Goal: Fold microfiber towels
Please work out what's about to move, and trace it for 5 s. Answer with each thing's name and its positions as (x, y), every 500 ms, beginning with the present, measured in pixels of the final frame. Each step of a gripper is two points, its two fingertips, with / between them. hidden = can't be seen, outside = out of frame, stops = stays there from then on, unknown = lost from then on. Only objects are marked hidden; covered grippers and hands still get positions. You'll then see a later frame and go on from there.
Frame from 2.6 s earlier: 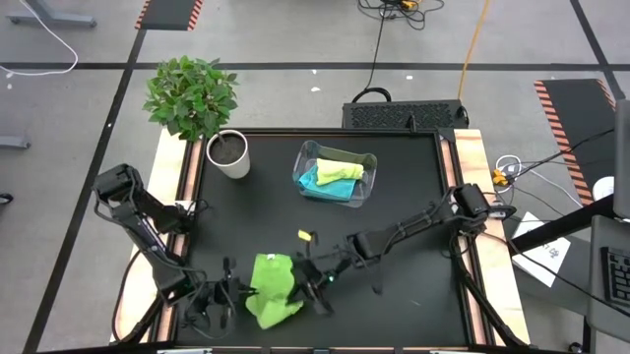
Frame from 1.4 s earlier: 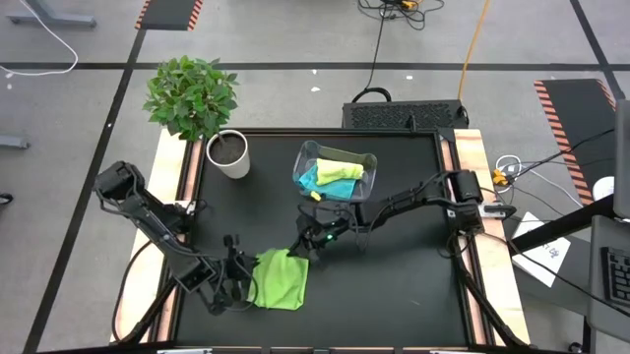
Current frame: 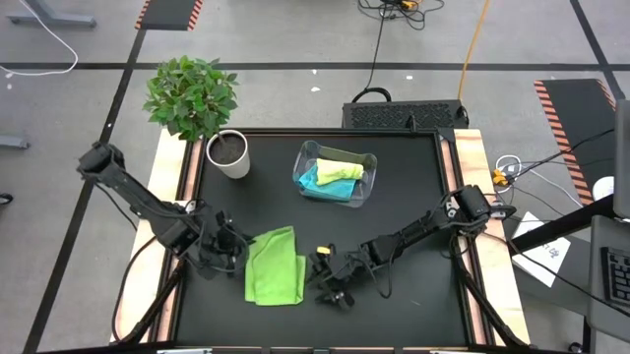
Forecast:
green microfiber towel: (275, 267) (275, 267) (274, 267) (273, 267) (273, 270) (275, 275) (277, 278) (279, 280) (282, 282) (286, 284) (289, 287)
left gripper: (255, 240)/(253, 243) (262, 241)/(257, 249) (266, 241)/(261, 248) (267, 241)/(264, 245) (262, 239)/(259, 243) (253, 237)/(251, 241) (250, 235)/(248, 244) (251, 234)/(247, 251) (258, 241)/(255, 257) (270, 252)/(268, 262) (282, 264)/(281, 267)
right gripper: (306, 280)/(316, 300) (297, 285)/(305, 303) (292, 289)/(298, 306) (288, 288)/(296, 304) (289, 293)/(295, 306) (293, 304)/(296, 310) (295, 305)/(299, 312) (296, 299)/(303, 312) (294, 288)/(305, 301) (291, 272)/(305, 284) (287, 257)/(306, 266)

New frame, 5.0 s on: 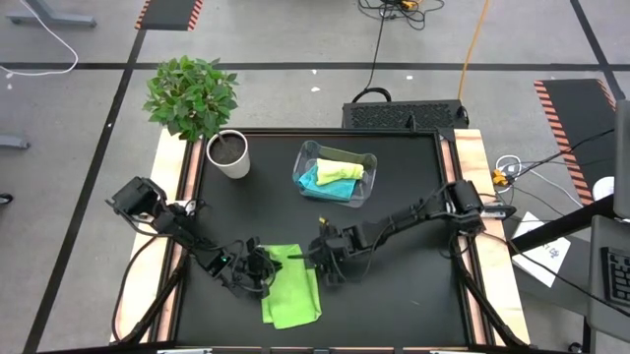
green microfiber towel: (289, 287) (289, 286) (288, 284) (288, 283) (287, 280) (289, 281) (292, 280) (299, 267) (309, 247) (319, 227) (320, 226)
right gripper: (287, 257)/(306, 266) (300, 249)/(309, 269) (312, 241)/(311, 271) (312, 251)/(312, 274) (313, 260)/(314, 276) (312, 265)/(312, 272) (313, 263)/(313, 266) (316, 249)/(317, 253) (321, 231)/(321, 235) (325, 212)/(326, 216) (327, 207)/(328, 211)

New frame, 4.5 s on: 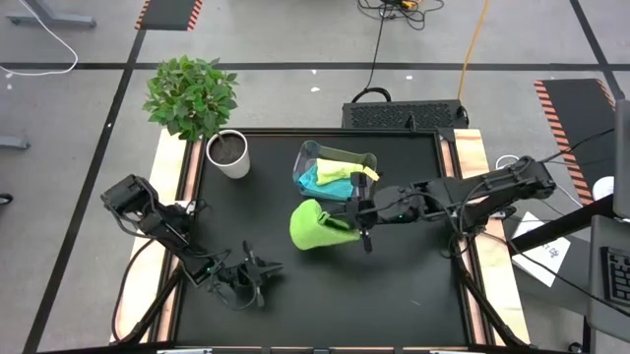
green microfiber towel: (319, 227) (320, 226) (320, 225) (321, 224) (320, 232) (312, 233) (302, 232) (301, 236) (304, 242) (305, 245) (304, 248)
left gripper: (282, 264)/(282, 267) (284, 258)/(284, 262) (285, 252)/(286, 256) (286, 246)/(287, 251) (297, 241)/(297, 245) (291, 232)/(299, 241) (282, 221)/(298, 237) (280, 217)/(297, 239) (284, 216)/(296, 245) (288, 220)/(297, 249) (290, 228)/(294, 248)
right gripper: (325, 212)/(326, 216) (327, 207)/(328, 211) (329, 203)/(330, 206) (332, 198)/(332, 202) (319, 198)/(319, 202) (311, 200)/(311, 204) (303, 203)/(304, 208) (302, 207)/(303, 212) (305, 212)/(306, 216) (308, 215)/(308, 218) (308, 218)/(309, 221)

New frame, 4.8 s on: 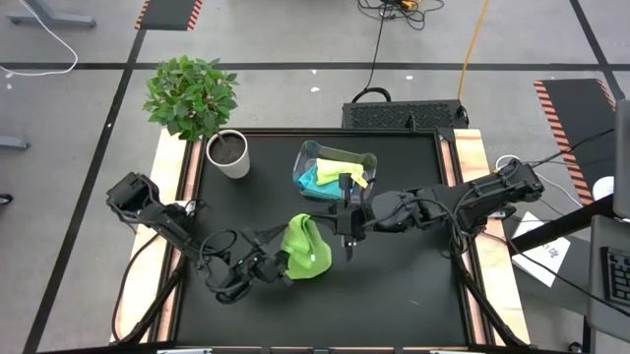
green microfiber towel: (305, 247) (303, 249) (287, 241) (286, 225) (288, 220) (282, 219) (282, 220) (286, 224) (292, 230) (297, 233) (301, 237)
left gripper: (288, 224)/(294, 252) (292, 234)/(294, 242) (263, 233)/(264, 236) (259, 223)/(260, 227) (266, 215)/(267, 219) (262, 207)/(263, 211) (261, 206)/(262, 209) (266, 208)/(267, 213) (273, 214)/(273, 218) (280, 220)/(280, 225) (285, 223)/(285, 227)
right gripper: (308, 215)/(308, 218) (309, 222)/(310, 225) (316, 207)/(316, 211) (316, 195)/(317, 200) (318, 201)/(318, 209) (321, 220)/(322, 229) (323, 220)/(321, 232) (320, 229)/(319, 235) stops

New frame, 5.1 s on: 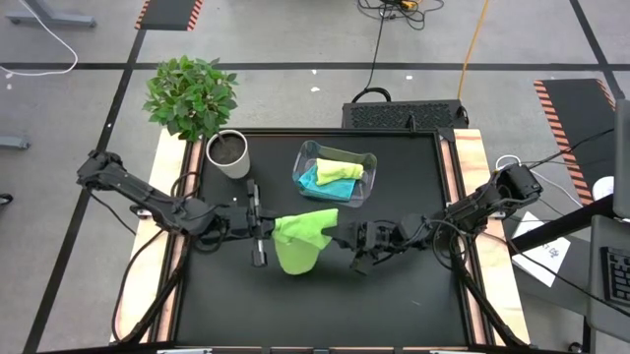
green microfiber towel: (302, 238) (307, 234) (309, 244) (315, 247) (323, 247) (325, 248) (326, 246) (326, 243) stops
left gripper: (286, 222)/(286, 226) (289, 222)/(289, 226) (292, 221)/(291, 233) (296, 236)/(291, 251) (304, 240)/(300, 255) (307, 242)/(302, 256) (309, 237)/(306, 250) (314, 236)/(311, 249) (315, 234)/(316, 246) (311, 235)/(315, 246) (309, 236)/(315, 246)
right gripper: (322, 229)/(322, 233) (324, 234)/(324, 238) (327, 226)/(327, 229) (328, 228)/(328, 231) (328, 227)/(328, 230) (328, 227)/(328, 231) (329, 229)/(329, 232) (327, 223)/(327, 226) (325, 219)/(325, 223) (327, 218)/(327, 222) (331, 217)/(331, 221)

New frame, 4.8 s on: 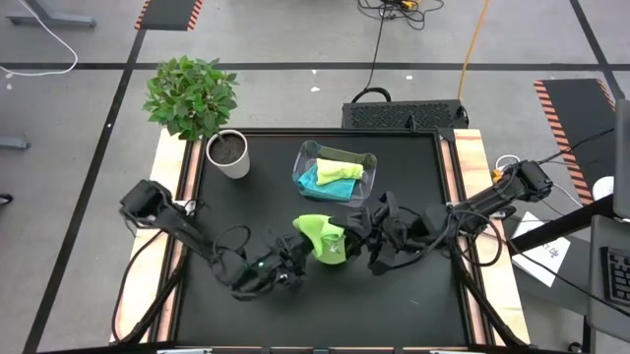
green microfiber towel: (324, 238) (327, 241) (326, 240) (325, 239) (327, 239) (332, 250) (330, 253) (327, 252) (316, 250) (304, 236) (300, 217)
left gripper: (307, 234)/(314, 245) (311, 239)/(317, 248) (314, 246)/(319, 254) (315, 252)/(320, 259) (311, 249)/(319, 260) (313, 223)/(317, 253) (314, 228)/(315, 256) (316, 232)/(312, 258) (307, 231)/(302, 246) (287, 222)/(287, 227) (283, 209)/(283, 213)
right gripper: (329, 218)/(329, 222) (334, 215)/(334, 219) (333, 215)/(333, 219) (332, 216)/(332, 220) (334, 220)/(334, 224) (333, 225)/(333, 229) (334, 225)/(334, 229) (333, 228)/(333, 232) (330, 226)/(330, 230) (328, 212)/(328, 216) (322, 202)/(322, 206)

